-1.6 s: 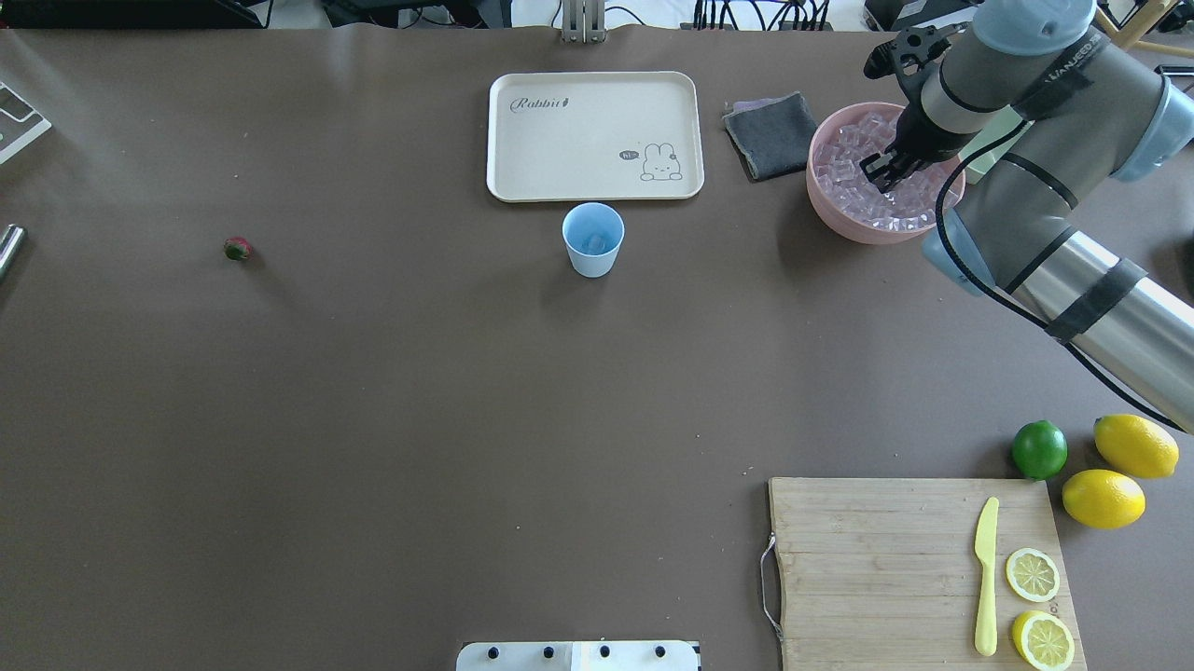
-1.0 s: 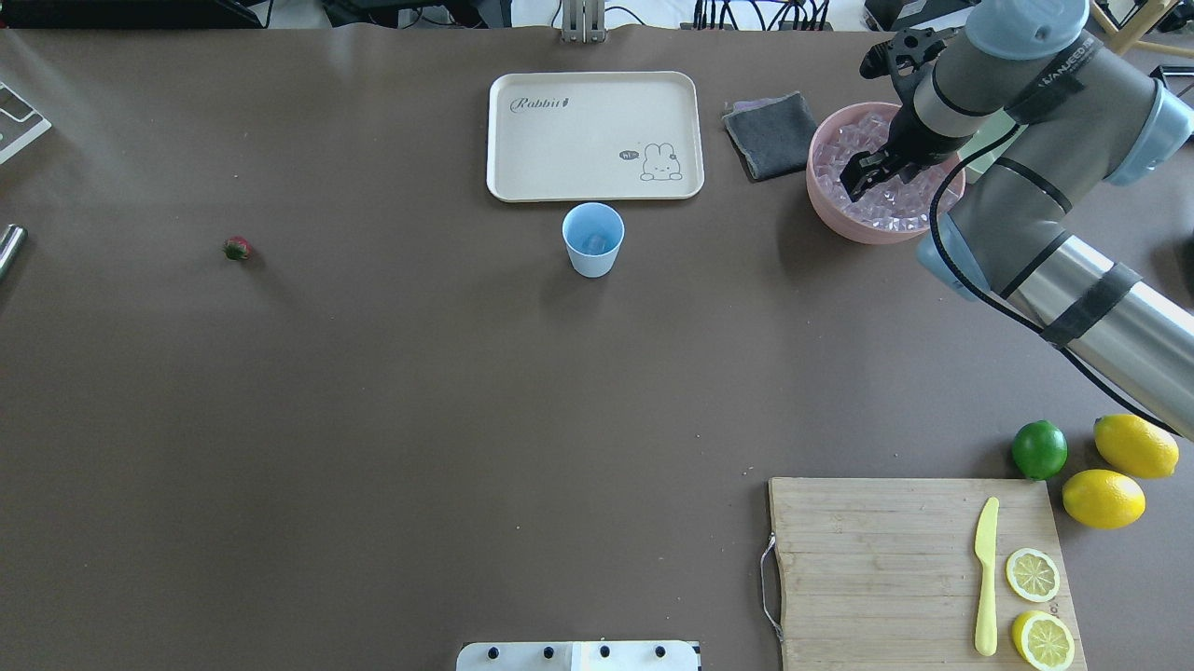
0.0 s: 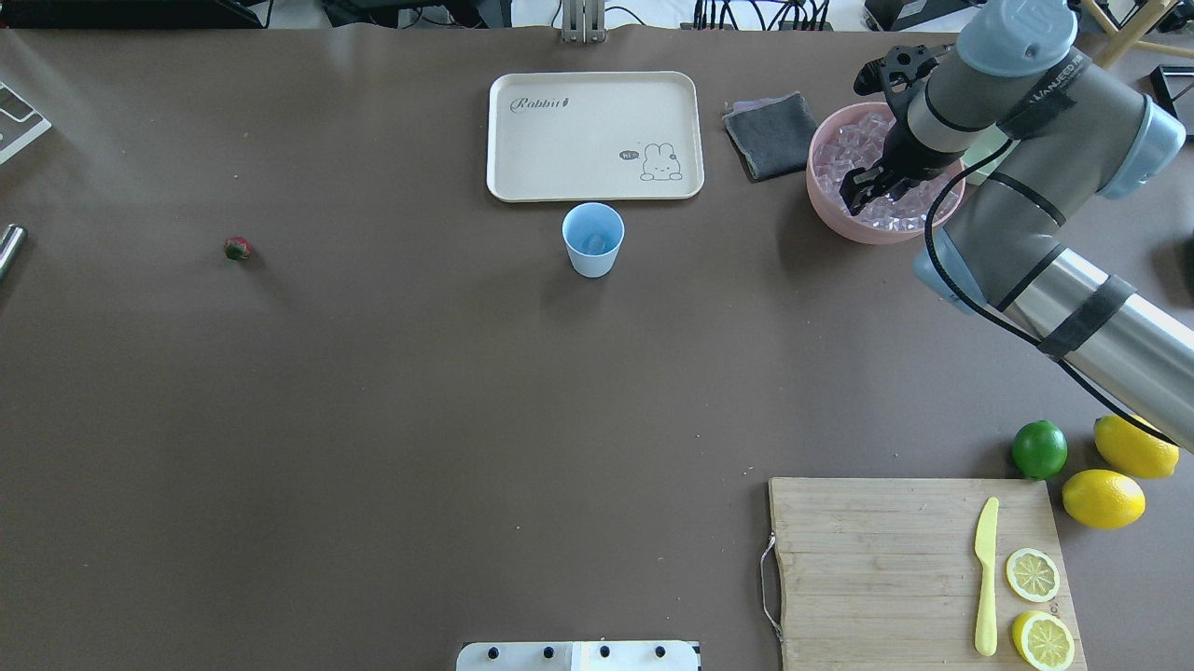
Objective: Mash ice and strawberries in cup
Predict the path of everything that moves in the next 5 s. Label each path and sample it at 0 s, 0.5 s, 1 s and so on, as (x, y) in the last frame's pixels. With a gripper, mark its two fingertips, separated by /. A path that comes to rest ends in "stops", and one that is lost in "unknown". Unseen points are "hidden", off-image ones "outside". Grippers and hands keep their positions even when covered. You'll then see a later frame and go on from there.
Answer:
robot's right gripper: (853, 209)/(892, 195) (852, 212)/(890, 198) (849, 219)/(879, 207) (869, 204)/(875, 202) (880, 181)/(880, 181) (865, 198)/(879, 194) (853, 208)/(910, 188) (861, 210)/(919, 188) (858, 218)/(915, 196) (858, 222)/(905, 203) (855, 221)/(895, 204)

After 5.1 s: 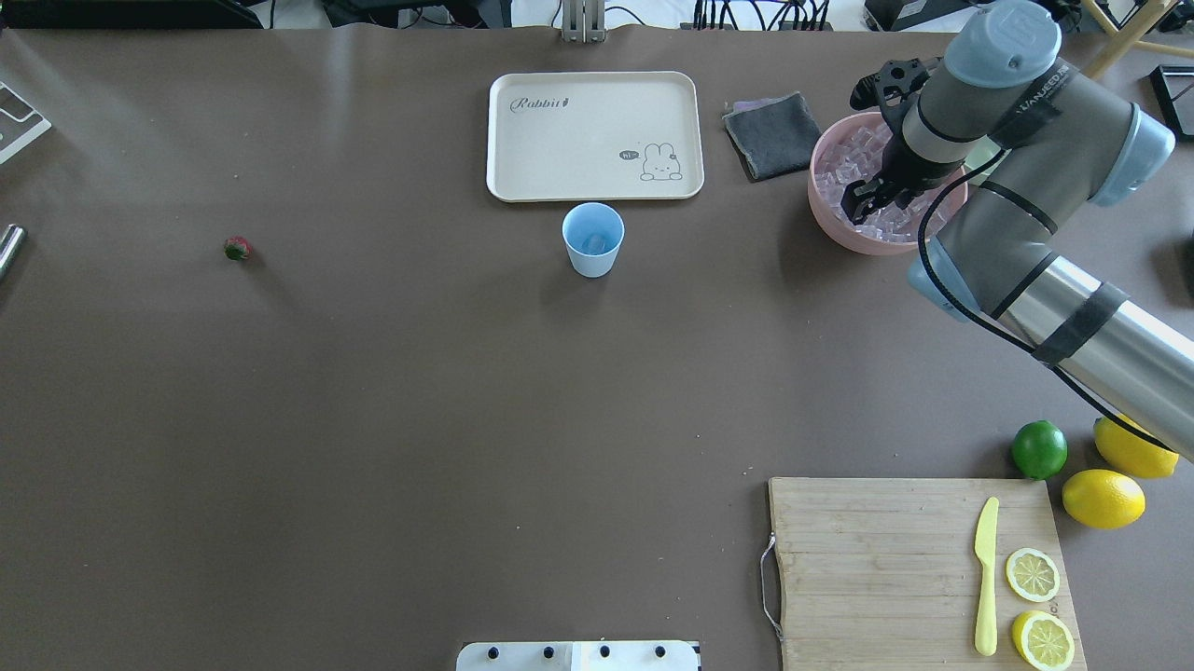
clear ice cube: (873, 218) (875, 213) (876, 208) (884, 176) (834, 109) (746, 50) (645, 70) (597, 128) (589, 173) (593, 194) (594, 218)
robot's right gripper: (856, 219)/(895, 203) (863, 210)/(889, 199) (869, 205)/(884, 199) (877, 169)/(893, 164) (831, 91)/(848, 87) (738, 33)/(756, 29) (635, 64)/(653, 58) (576, 128)/(594, 122) (584, 172)/(601, 166) (585, 189)/(601, 183) (581, 206)/(605, 196)

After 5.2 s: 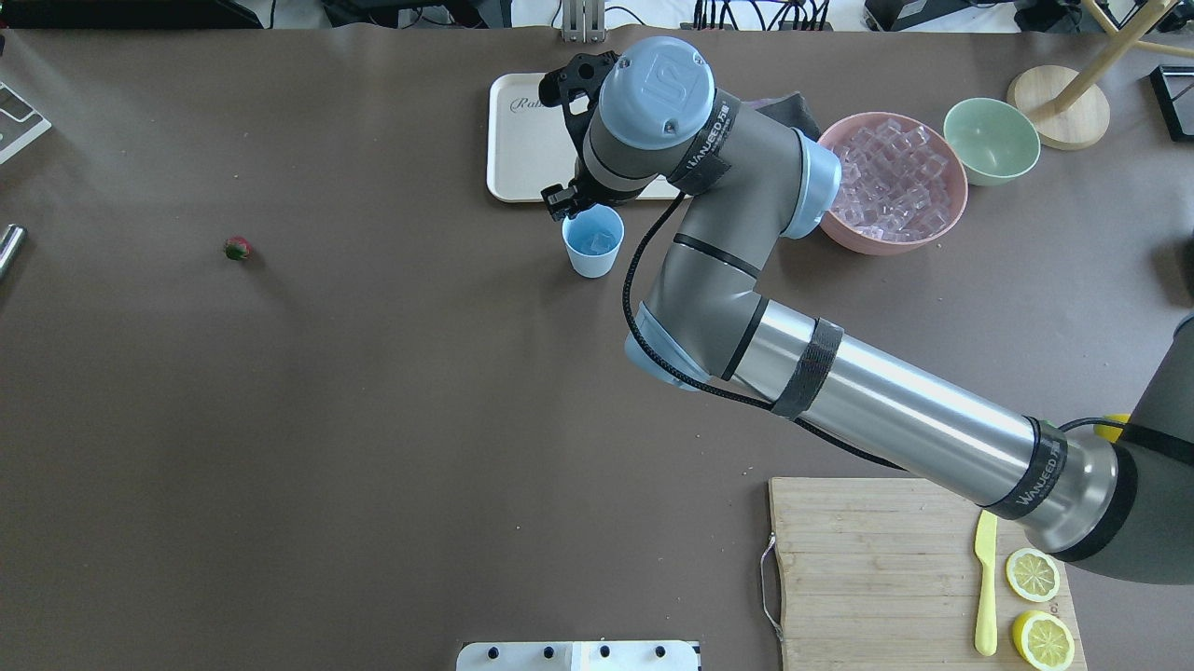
robot's left gripper: outside outside/(0, 38) outside/(20, 8) (26, 23)/(98, 34) (130, 71)/(197, 82) (196, 120)/(262, 129) (193, 161)/(257, 169) (179, 188)/(239, 196) (213, 220)/(271, 232) (209, 235)/(267, 248) (209, 238)/(265, 248)
robot's right gripper: (573, 207)/(611, 192) (581, 169)/(647, 147) (648, 100)/(716, 84) (794, 61)/(865, 48) (943, 54)/(1018, 47) (1086, 74)/(1164, 65) (1141, 101)/outside (1152, 107)/outside (1156, 112)/outside (1155, 113)/outside (1161, 122)/outside

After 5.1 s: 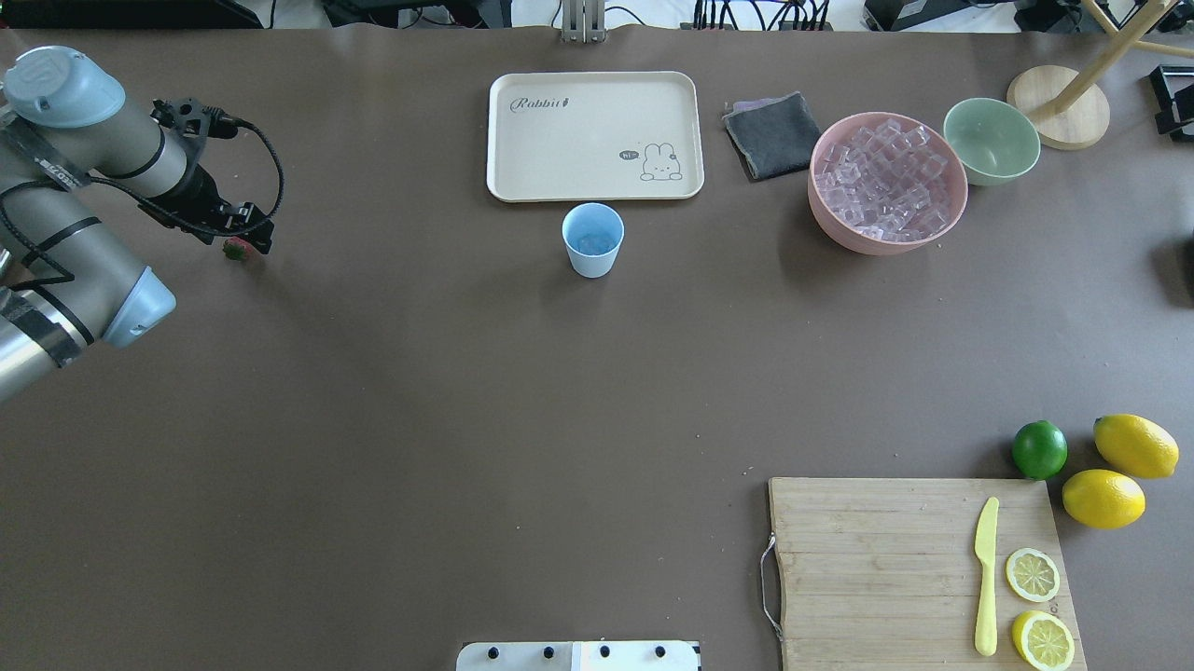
red strawberry: (239, 248) (239, 248) (241, 248) (243, 246) (269, 177) (334, 108) (426, 110) (510, 144) (546, 179) (582, 214) (590, 217)
robot's left gripper: (210, 237)/(266, 248) (217, 239)/(265, 248) (217, 241)/(262, 249) (236, 238)/(256, 241) (257, 174)/(278, 178) (326, 100)/(347, 106) (416, 94)/(437, 102) (501, 134)/(521, 142) (556, 183)/(576, 191) (575, 203)/(594, 212) (578, 211)/(597, 219)
robot's right gripper: (1162, 124)/outside (1167, 131)/outside (1171, 132)/outside (1178, 133)/outside (1180, 131)/outside (1179, 134)/outside (1180, 130)/outside (1192, 130)/outside outside stops

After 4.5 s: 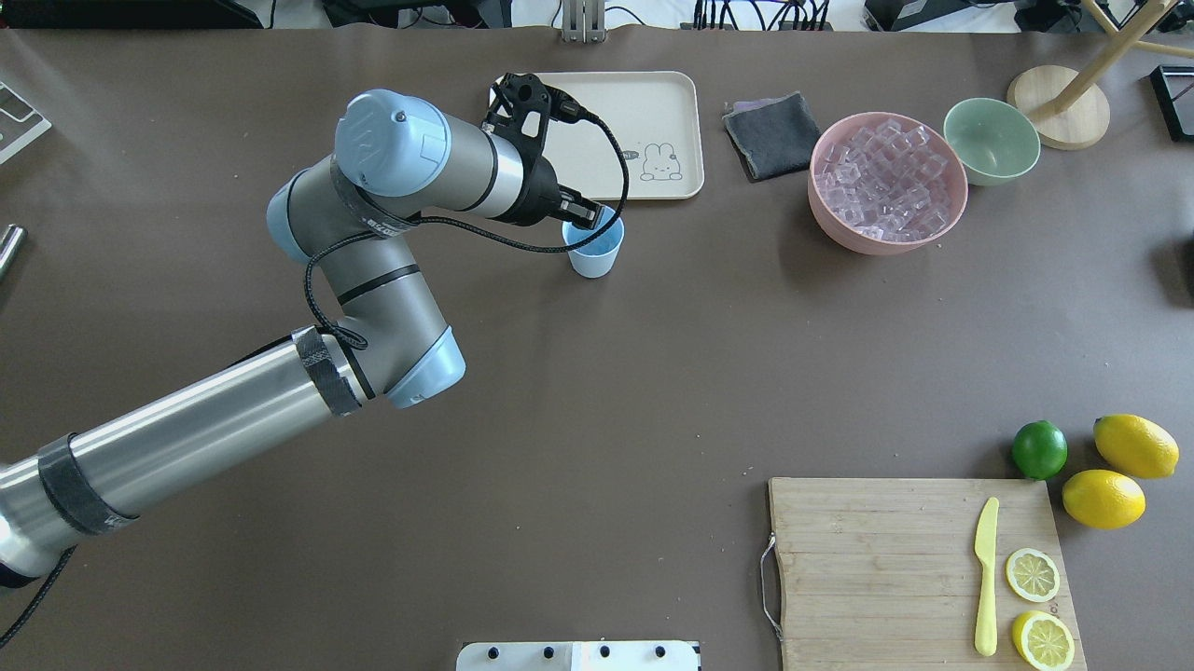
red strawberry: (584, 216) (591, 217) (597, 218) (584, 233) (587, 246) stops
robot's left gripper: (576, 205)/(595, 213) (578, 211)/(597, 219) (587, 207)/(605, 216) (577, 195)/(612, 211) (528, 147)/(582, 169) (340, 78)/(396, 87) (95, 68)/(155, 64) outside/(47, 122) outside/(14, 172) outside outside
robot's right gripper: outside outside outside outside outside (1188, 136)/outside (1140, 151)/outside (1101, 135)/(1178, 116) (1084, 138)/(1160, 118) (1074, 140)/(1151, 117) (1062, 142)/(1138, 116)

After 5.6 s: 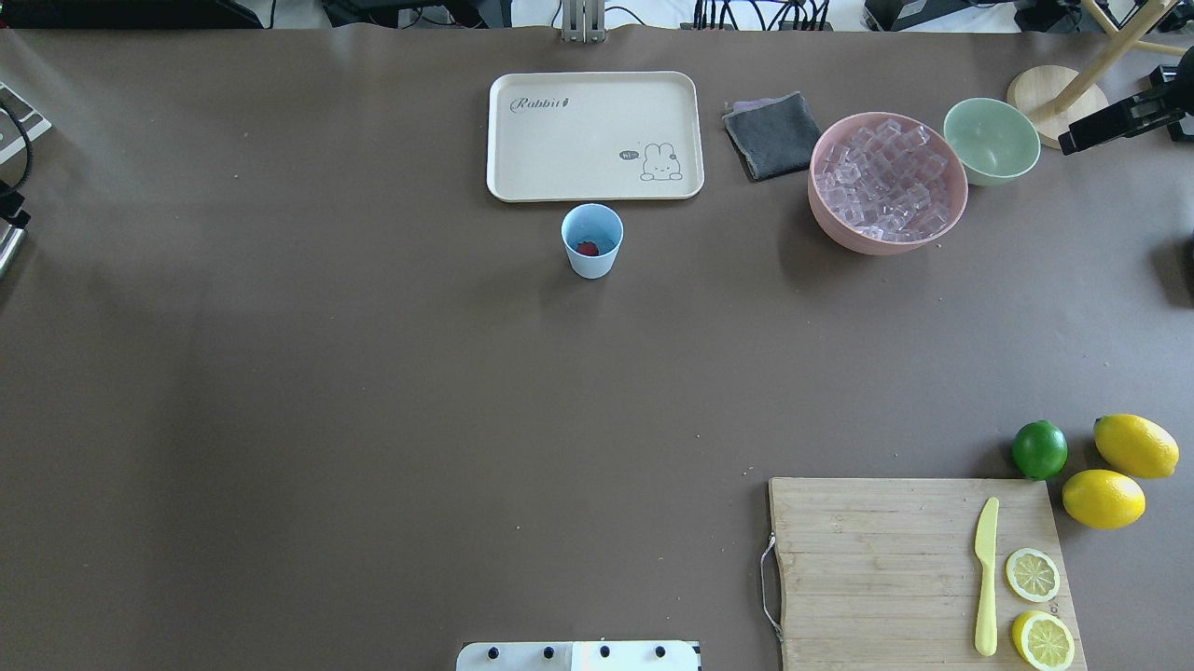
steel muddler with black tip: (4, 254) (4, 254) (4, 254) (4, 254) (4, 256) (3, 261) (18, 230) (89, 146) (162, 66) (298, 76) (386, 93)
robot's left gripper: outside/(19, 221) outside/(29, 239) outside/(29, 251) outside/(28, 261) outside/(29, 268) (5, 255)/(22, 260) (5, 165)/(23, 171) (44, 42)/(63, 49) outside/(181, 4) (293, 6)/(309, 13) (435, 43)/(450, 51)
robot's right gripper: (1065, 144)/(1142, 118) (1067, 141)/(1144, 115) (1069, 134)/(1147, 107) (1069, 129)/(1149, 100) (1064, 127)/(1142, 98) (1053, 133)/(1130, 103) (1038, 142)/(1115, 111) (1031, 143)/(1107, 112) (1036, 144)/(1112, 113) stops

